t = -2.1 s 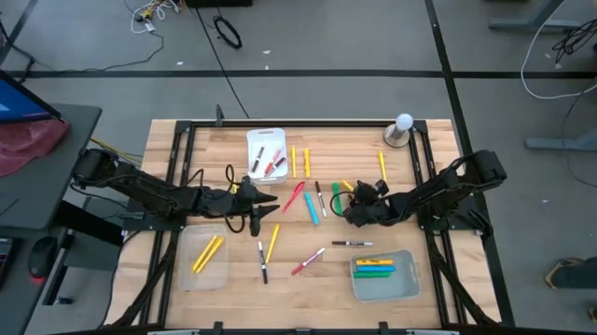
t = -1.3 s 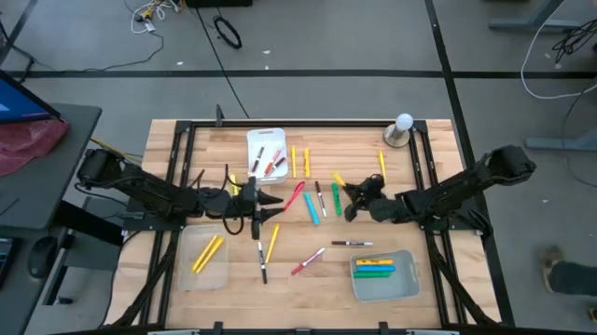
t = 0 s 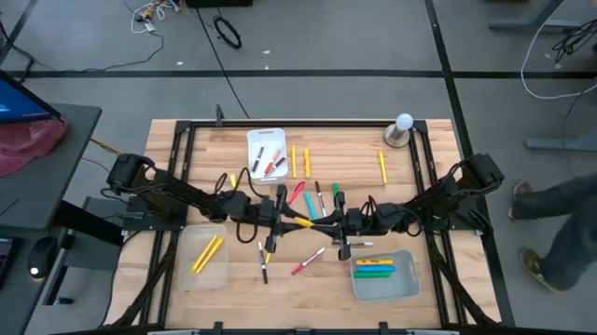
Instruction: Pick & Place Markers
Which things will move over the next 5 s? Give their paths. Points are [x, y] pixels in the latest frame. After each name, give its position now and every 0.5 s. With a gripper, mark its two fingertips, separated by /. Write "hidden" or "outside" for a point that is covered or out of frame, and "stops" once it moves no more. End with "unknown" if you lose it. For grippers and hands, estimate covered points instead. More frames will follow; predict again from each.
yellow highlighter: [309, 224] [311, 233] [312, 238] [311, 240] [271, 242] [223, 245] [210, 250] stops
robot's left gripper: [309, 222]/[307, 228] [308, 228]/[305, 241] [308, 239]/[303, 254] [306, 246]/[305, 249] [283, 243]/[283, 246] [226, 224]/[227, 227] [222, 226]/[224, 228] [213, 243]/[215, 245] [211, 240]/[218, 247] [243, 232]/[246, 243] [273, 219]/[274, 230]
robot's right gripper: [310, 224]/[310, 223] [311, 234]/[310, 232] [311, 237]/[311, 236] [311, 239]/[311, 235] [311, 242]/[309, 232] [308, 235]/[307, 225] [308, 235]/[307, 225] [308, 235]/[307, 225] [308, 236]/[307, 226] [307, 228]/[306, 219] [306, 219]/[306, 210]

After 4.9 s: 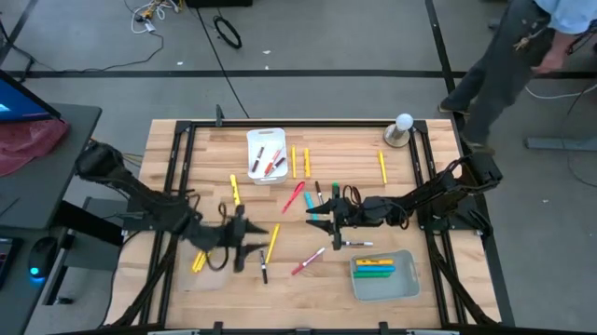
yellow marker: [382, 167] [382, 167] [382, 167] [374, 172] [355, 183] [335, 194] [315, 207] [295, 226] [293, 229] [244, 226] [215, 247]
robot's left gripper: [270, 232]/[271, 243] [271, 183]/[276, 191] [272, 185]/[276, 193] [271, 186]/[276, 193] [273, 191]/[278, 199] [277, 198]/[280, 208] [285, 209]/[285, 221] [297, 222]/[295, 240] [298, 230]/[297, 234] [257, 228]/[257, 231] [217, 255]/[218, 257]
robot's right gripper: [306, 220]/[306, 211] [328, 190]/[333, 183] [369, 180]/[382, 174] [379, 176]/[389, 172] [378, 176]/[379, 175] [337, 185]/[337, 184] [316, 220]/[316, 219] [298, 229]/[298, 228] [298, 231]/[298, 228] [298, 234]/[298, 224] [297, 231]/[297, 221]

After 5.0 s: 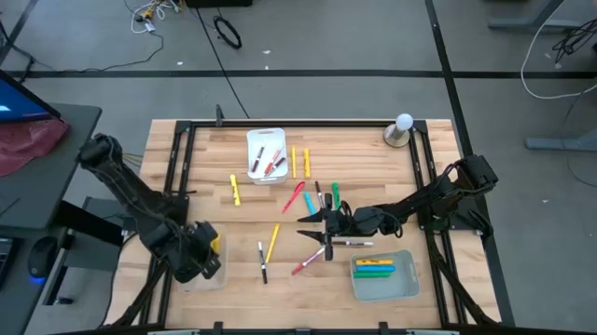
yellow marker: [215, 247] [211, 253] [204, 262] stops
robot's left gripper: [217, 255]/[218, 257] [215, 259]/[217, 261] [202, 258]/[207, 263] [211, 254]/[213, 258] [243, 214]/[244, 217] [275, 220]/[277, 229] [318, 214]/[320, 226] [316, 188]/[320, 199] [309, 179]/[314, 190] [302, 182]/[307, 194] [298, 189]/[304, 201]
robot's right gripper: [297, 231]/[297, 221] [297, 231]/[297, 221] [297, 231]/[298, 221] [297, 231]/[298, 221] [302, 231]/[303, 221] [327, 223]/[329, 214] [339, 216]/[343, 208] [339, 207]/[343, 201] [337, 213]/[341, 207] [335, 226]/[337, 219] [335, 226]/[337, 219]

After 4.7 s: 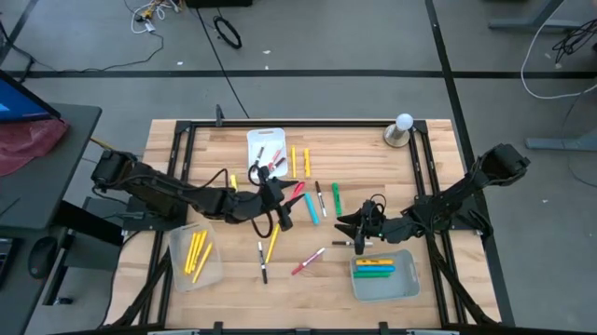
green marker: [337, 199] [337, 199] [337, 199] [337, 199] [337, 199] [337, 199] [337, 199] [337, 199] [337, 199] [338, 203] [339, 211]
robot's left gripper: [299, 183]/[304, 195] [298, 191]/[304, 203] [298, 190]/[304, 203] [298, 190]/[303, 203] [278, 188]/[284, 200] [241, 181]/[249, 191] stops
robot's right gripper: [335, 226]/[337, 219] [335, 225]/[337, 219] [334, 225]/[337, 219] [332, 219]/[335, 213] [328, 207]/[329, 201] [313, 215]/[316, 207] [320, 202]/[325, 196] [330, 197]/[339, 189] [332, 197]/[341, 191] [335, 202]/[342, 196] [341, 199]/[343, 198]

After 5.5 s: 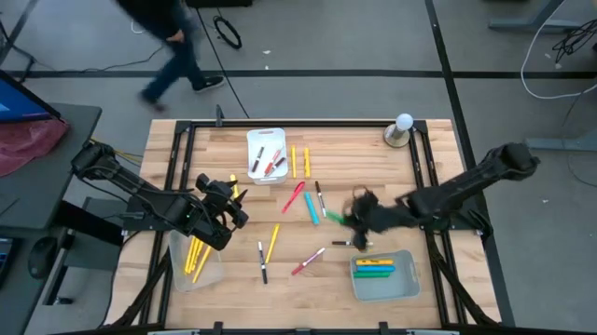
green marker: [341, 220] [375, 269] [376, 278] [378, 293] [378, 286] [377, 284] [378, 287] [377, 282] [377, 283] [377, 282] [378, 288]
brown-capped white marker: [321, 199] [321, 199] [321, 199] [321, 199] [321, 199] [321, 199] [321, 199] [321, 199] [324, 195] [328, 190] [310, 221]
robot's left gripper: [238, 181]/[248, 190] [239, 182]/[248, 190] [239, 181]/[249, 190] [240, 181]/[249, 190] [240, 181]/[249, 190] [240, 181]/[249, 190] [240, 181]/[249, 190] [240, 181]/[249, 190] [241, 182]/[250, 191] [253, 190]/[261, 199] [293, 208]/[297, 220]
robot's right gripper: [341, 222]/[341, 219] [383, 272]/[384, 269] [376, 280]/[377, 273] [372, 278]/[372, 271] [331, 214]/[333, 207] [305, 216]/[311, 202] [318, 199]/[328, 189] [320, 201]/[327, 193] [327, 204]/[330, 200] [332, 194]/[333, 193] [314, 223]/[314, 221]

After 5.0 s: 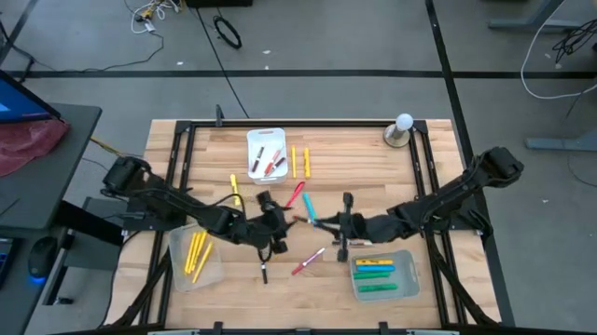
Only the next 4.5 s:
brown-capped white marker: [310, 221] [331, 227] [329, 229] [328, 229] [327, 229] [313, 216] [282, 179] [264, 155] stops
robot's left gripper: [293, 208]/[297, 220] [306, 213]/[307, 227] [314, 217]/[312, 232] [320, 215]/[318, 236] [325, 224]/[324, 233] [324, 225]/[324, 228] [284, 168]/[286, 171] [268, 141]/[270, 143] [273, 152]/[275, 154] [273, 157]/[275, 159]
robot's right gripper: [314, 223]/[314, 221] [330, 230]/[330, 229] [327, 229]/[327, 228] [327, 231]/[327, 229] [326, 231]/[326, 230] [325, 230]/[325, 224] [325, 217]/[327, 209] stops

